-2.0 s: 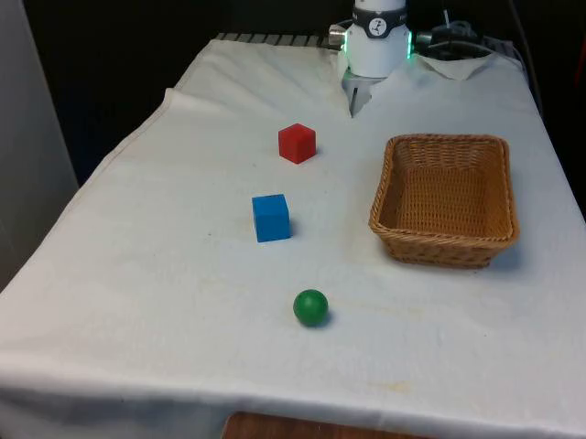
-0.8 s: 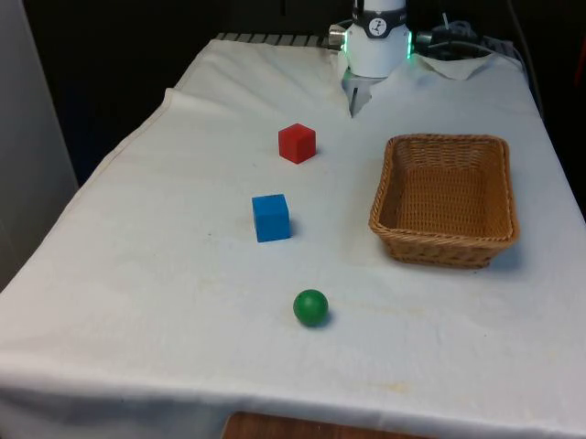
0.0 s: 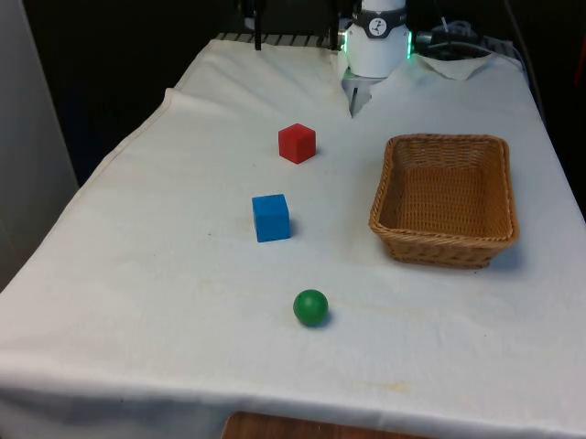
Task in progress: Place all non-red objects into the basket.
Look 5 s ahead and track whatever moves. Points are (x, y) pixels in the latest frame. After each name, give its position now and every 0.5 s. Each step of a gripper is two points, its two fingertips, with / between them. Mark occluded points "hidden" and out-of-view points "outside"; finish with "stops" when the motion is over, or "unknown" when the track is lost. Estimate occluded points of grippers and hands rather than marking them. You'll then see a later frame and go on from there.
black two-finger gripper: (258, 48)/(333, 48) (257, 79)/(330, 77) (256, 110)/(327, 105) (257, 140)/(325, 133) (260, 167)/(326, 157) (248, 186)/(313, 176) (248, 197)/(311, 185) (247, 209)/(309, 195) (247, 217)/(309, 203) (247, 226)/(309, 212) (244, 228)/(300, 216)

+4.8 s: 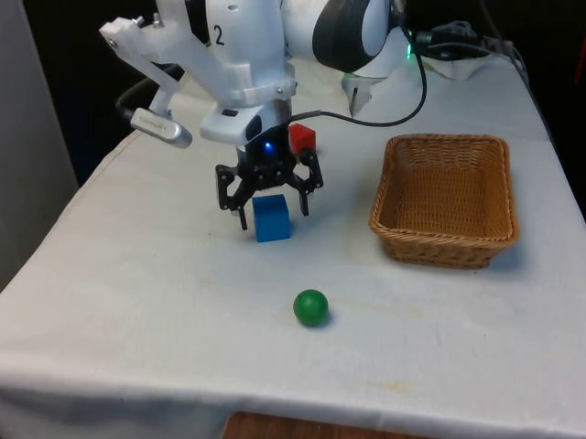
blue cube: (271, 218) (267, 219) (263, 216) (261, 198) (260, 177) (264, 154) (282, 131) (304, 109) (330, 109) (331, 112) (360, 116)
black two-finger gripper: (244, 229)/(306, 215) (244, 227)/(292, 216) (244, 222)/(281, 214) (242, 205)/(280, 197) (240, 183)/(280, 175) (244, 161)/(284, 153) (261, 137)/(304, 130) (283, 115)/(326, 108) (309, 115)/(352, 109) (309, 119)/(353, 113) (339, 122)/(382, 117)

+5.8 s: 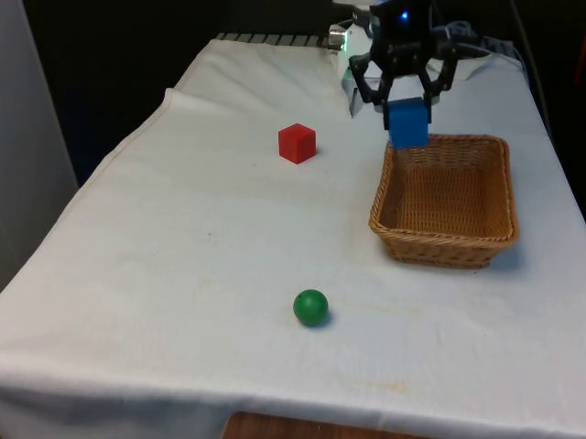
blue cube: (408, 123) (439, 142) (446, 166) (439, 180) (440, 186) stops
black two-finger gripper: (386, 128)/(429, 123) (418, 147)/(460, 143) (425, 169)/(466, 166) (419, 184)/(459, 180) (409, 179)/(472, 174) (413, 172)/(478, 166) (416, 158)/(484, 155) (408, 159)/(480, 155) (394, 169)/(468, 166) (367, 177)/(441, 177) (335, 198)/(409, 200)

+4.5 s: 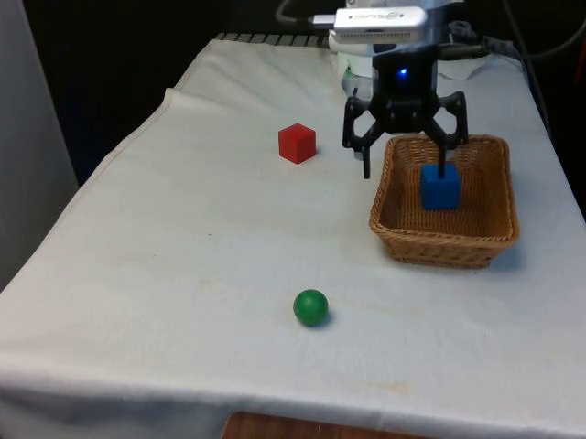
green ball: (310, 307) (310, 307) (310, 307) (310, 307) (310, 307) (310, 307) (310, 307) (306, 306) (304, 296) (319, 260) (335, 227)
black two-finger gripper: (367, 177)/(441, 177) (335, 198)/(409, 200) (313, 234)/(385, 239) (289, 259)/(362, 264) (280, 279)/(354, 286) (268, 292)/(342, 300) (268, 301)/(336, 310) (277, 307)/(324, 314) (282, 299)/(323, 305) (297, 265)/(339, 270) (313, 232)/(356, 236)

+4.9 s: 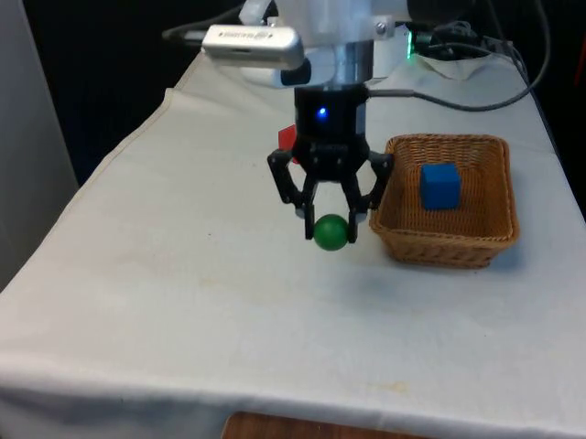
green ball: (331, 232) (354, 204) (377, 177) (395, 164) (417, 175) (435, 191) (442, 209) (445, 226) (437, 230) (427, 231) (418, 232)
black two-finger gripper: (309, 238)/(352, 241) (332, 210)/(375, 214) (355, 183)/(398, 186) (374, 169)/(416, 173) (398, 180)/(438, 183) (415, 195)/(455, 198) (423, 212)/(461, 216) (412, 209)/(475, 216) (392, 190)/(461, 197) (370, 168)/(439, 174) (348, 145)/(417, 152)

